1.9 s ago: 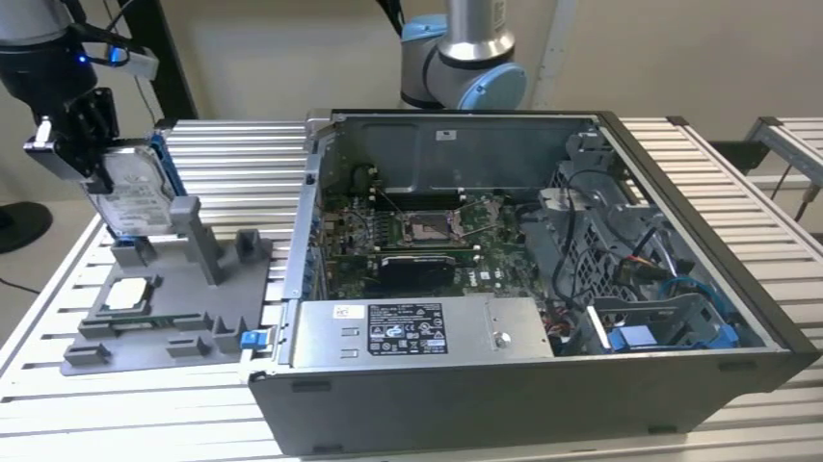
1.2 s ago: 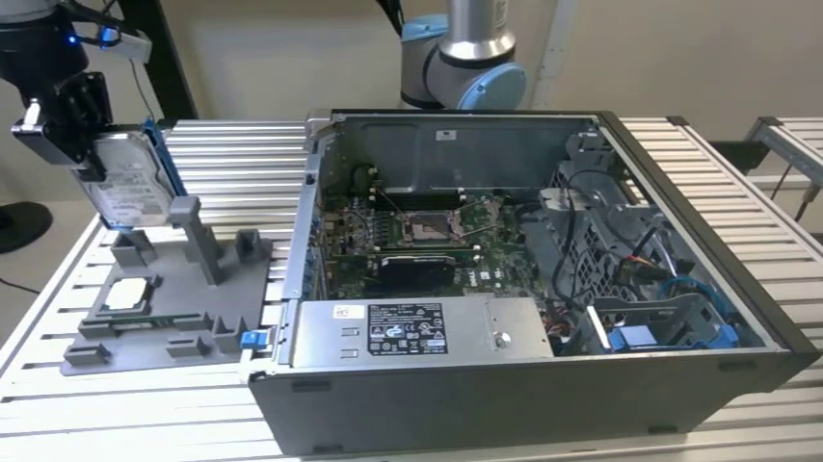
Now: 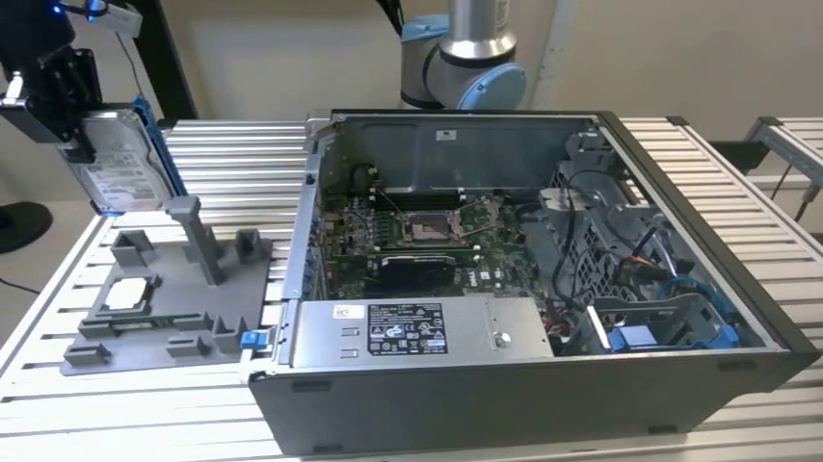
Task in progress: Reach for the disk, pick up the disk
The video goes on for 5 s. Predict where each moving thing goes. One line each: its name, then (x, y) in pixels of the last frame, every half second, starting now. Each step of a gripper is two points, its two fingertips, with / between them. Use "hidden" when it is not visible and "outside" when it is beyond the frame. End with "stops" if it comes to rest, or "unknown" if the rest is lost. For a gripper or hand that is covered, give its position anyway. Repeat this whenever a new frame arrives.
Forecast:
hard disk in blue caddy: (118, 160) (115, 153) (110, 144) (105, 135) (99, 123) (93, 110) (88, 98) (82, 87) (81, 81) (84, 79) (87, 76)
gripper: (91, 157)/(91, 157) (87, 149)/(87, 149) (81, 139)/(81, 139) (75, 128)/(75, 128) (68, 116)/(68, 116) (61, 103)/(61, 103) (53, 90)/(53, 90) (47, 79)/(47, 79) (42, 70)/(42, 70) stops

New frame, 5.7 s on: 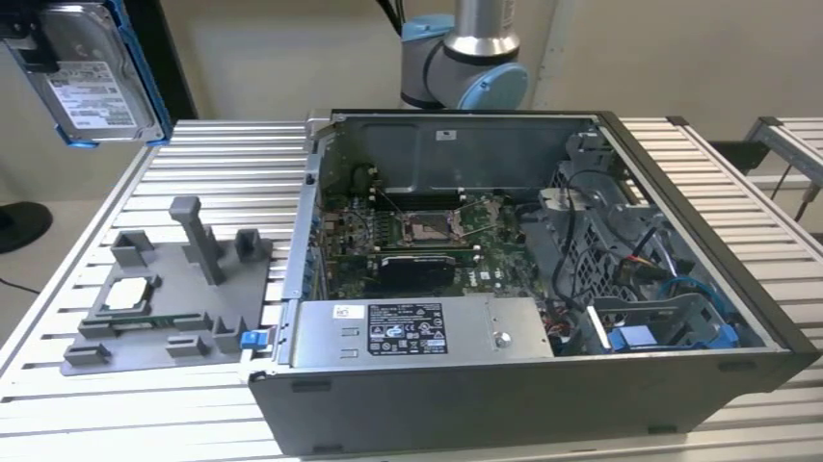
hard disk in blue caddy: (91, 73) (107, 71) (123, 68) (139, 66) (155, 64) (170, 64) (184, 63) (199, 63) (214, 63) (230, 63) (245, 63)
gripper: (64, 65)/(64, 65) (86, 65)/(86, 65) (109, 65)/(109, 65) (120, 61)/(120, 61) (128, 52)/(128, 52) (147, 52)/(147, 52) (162, 52)/(162, 52) (177, 52)/(177, 52) (193, 52)/(193, 52) (209, 52)/(209, 52) (226, 52)/(226, 52)

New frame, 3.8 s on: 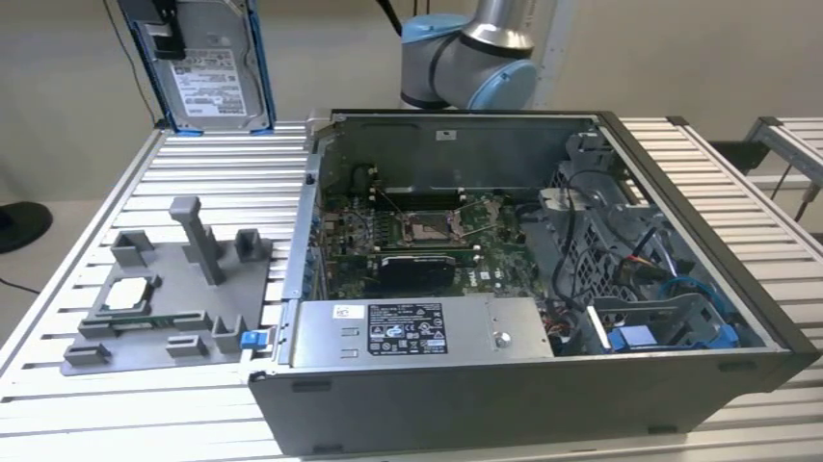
hard disk in blue caddy: (208, 63) (224, 63) (239, 63) (255, 63) (270, 63) (288, 63) (306, 62) (324, 62) (343, 62) (359, 62) (375, 62)
gripper: (187, 52)/(187, 52) (202, 52)/(202, 52) (219, 52)/(219, 52) (237, 52)/(237, 52) (256, 52)/(256, 52) (278, 52)/(278, 52) (299, 52)/(299, 52) (318, 52)/(318, 52) (334, 52)/(334, 52) (349, 52)/(349, 52) (364, 52)/(364, 52)

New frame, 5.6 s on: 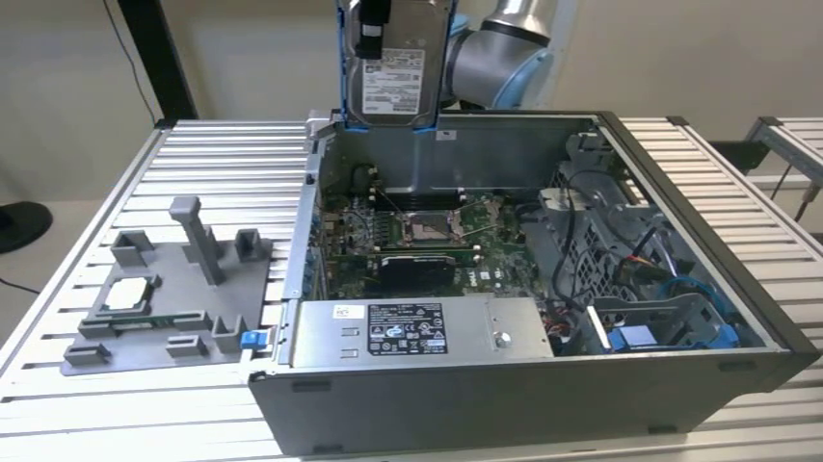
hard disk in blue caddy: (395, 62) (410, 62) (425, 61) (440, 60) (456, 60) (471, 60) (484, 60) (495, 60) (507, 60) (518, 60) (529, 61)
gripper: (384, 52)/(384, 52) (400, 52)/(400, 52) (415, 52)/(415, 52) (429, 52)/(429, 52) (444, 52)/(444, 52) (462, 52)/(462, 52) (475, 52)/(475, 52) (488, 52)/(488, 52) (499, 52)/(499, 52) (510, 52)/(510, 52) (520, 52)/(520, 52)

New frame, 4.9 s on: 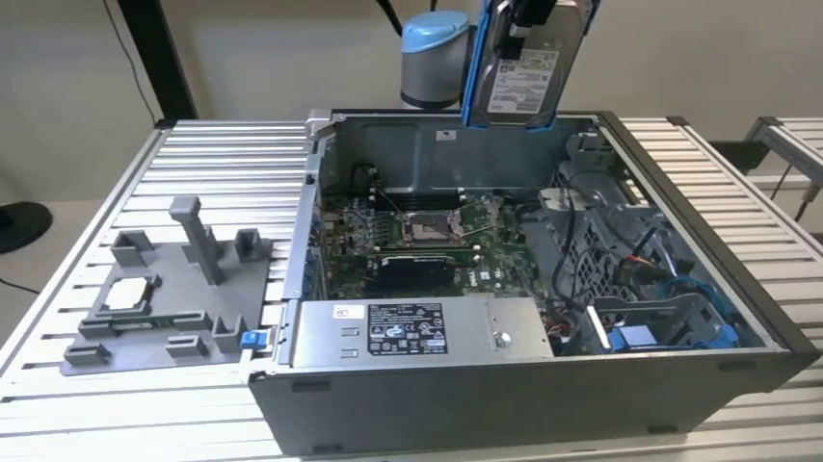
hard disk in blue caddy: (527, 60) (534, 62) (541, 63) (549, 64) (553, 59) (557, 50) (559, 46) (559, 45) (563, 46) (566, 47) (570, 49)
gripper: (518, 52)/(518, 52) (524, 53)/(524, 53) (530, 56)/(530, 56) (537, 58)/(537, 58) (540, 54)/(540, 54) (544, 42)/(544, 42) (547, 37)/(547, 37) (548, 37)/(548, 37) (548, 37)/(548, 37) (550, 37)/(550, 37) (558, 39)/(558, 39)

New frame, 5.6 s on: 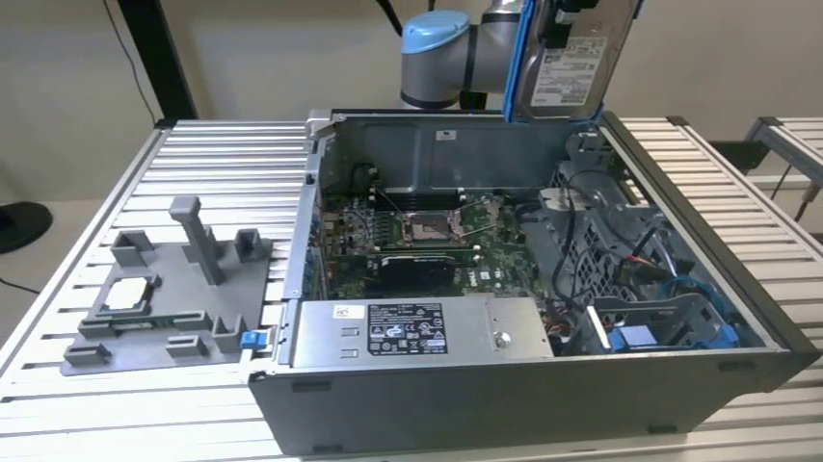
hard disk in blue caddy: (574, 50) (577, 54) (581, 59) (584, 63) (587, 67) (591, 71) (595, 75) (599, 79) (603, 85) (608, 90) (611, 94)
gripper: (563, 42)/(563, 42) (566, 46)/(566, 46) (569, 50)/(569, 50) (573, 54)/(573, 54) (576, 59)/(576, 59) (580, 63)/(580, 63) (583, 67)/(583, 67) (587, 72)/(587, 72) (591, 77)/(591, 77) (596, 83)/(596, 83) (601, 90)/(601, 90)

